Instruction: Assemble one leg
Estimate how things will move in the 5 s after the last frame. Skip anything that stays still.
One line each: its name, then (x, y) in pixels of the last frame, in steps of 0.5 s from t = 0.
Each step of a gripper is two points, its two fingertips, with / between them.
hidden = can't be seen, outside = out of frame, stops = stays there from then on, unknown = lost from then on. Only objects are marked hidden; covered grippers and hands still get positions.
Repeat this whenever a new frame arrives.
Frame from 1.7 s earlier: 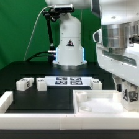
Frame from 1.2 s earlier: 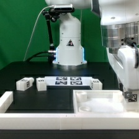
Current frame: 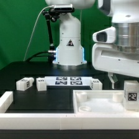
gripper: (119, 90)/outside (120, 92)/outside (119, 94)/outside (126, 94)/(138, 93) (126, 93)/(138, 94) (127, 92)/(137, 95) (129, 92)/(135, 97) (133, 92)/(134, 97) (131, 90)/(135, 100) (125, 91)/outside (119, 92)/outside

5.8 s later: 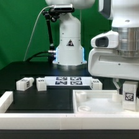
white table leg with markers: (130, 97) (131, 97) (132, 98) (133, 98) (132, 98) stops
gripper: (124, 94)/(136, 96) (126, 94)/(136, 97) (131, 94)/(137, 98) (134, 94)/(135, 98) (135, 92)/(135, 100) (128, 92)/outside (123, 92)/outside (121, 94)/outside (126, 95)/outside (127, 95)/(138, 97) (128, 95)/(137, 98)

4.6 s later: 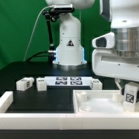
gripper: (127, 95)/(138, 97) (128, 95)/(137, 98) (131, 94)/(133, 99) (132, 94)/(131, 99) (128, 92)/(134, 102) (123, 91)/outside (121, 93)/outside (116, 97)/outside (123, 98)/(136, 98) (123, 97)/(135, 99) (122, 96)/(133, 99)

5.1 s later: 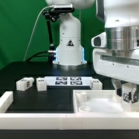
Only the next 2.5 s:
gripper: (122, 96)/(132, 99) (124, 95)/(128, 98) (126, 94)/(126, 98) (128, 93)/(126, 99) (128, 92)/(126, 100) (128, 92)/(126, 100)

